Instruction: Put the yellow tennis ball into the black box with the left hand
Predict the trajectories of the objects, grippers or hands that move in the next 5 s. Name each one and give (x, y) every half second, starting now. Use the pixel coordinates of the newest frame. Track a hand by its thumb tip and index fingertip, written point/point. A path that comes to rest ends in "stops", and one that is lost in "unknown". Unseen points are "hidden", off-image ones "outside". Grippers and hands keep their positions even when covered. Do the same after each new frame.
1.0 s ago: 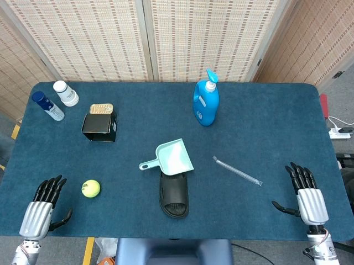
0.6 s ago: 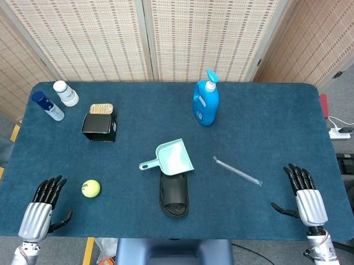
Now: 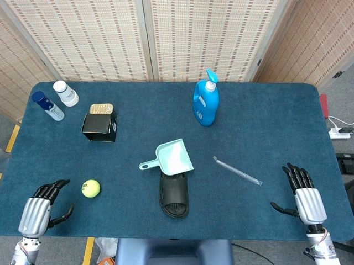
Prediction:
yellow tennis ball: (91, 188) (91, 188) (91, 188) (91, 188) (91, 187) (91, 181) (93, 173) (97, 165) (103, 154) (107, 147) (101, 134)
left robot hand: (73, 205)/(70, 181) (64, 210)/(60, 212) (87, 220)/(82, 221) (90, 210)/(86, 212) (96, 200)/(92, 202) (102, 192)/(98, 194) (102, 184)/(98, 186) (101, 175)/(97, 177) (106, 164)/(102, 167) (117, 159)/(112, 160) (113, 151)/(108, 150)

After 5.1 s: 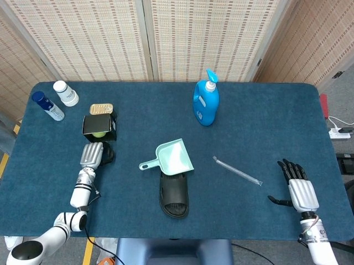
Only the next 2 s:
left robot hand: (112, 149)/(107, 147) (110, 153)/(104, 136) (108, 163)/(106, 140) (85, 186)/(82, 161) (58, 207)/(51, 181)

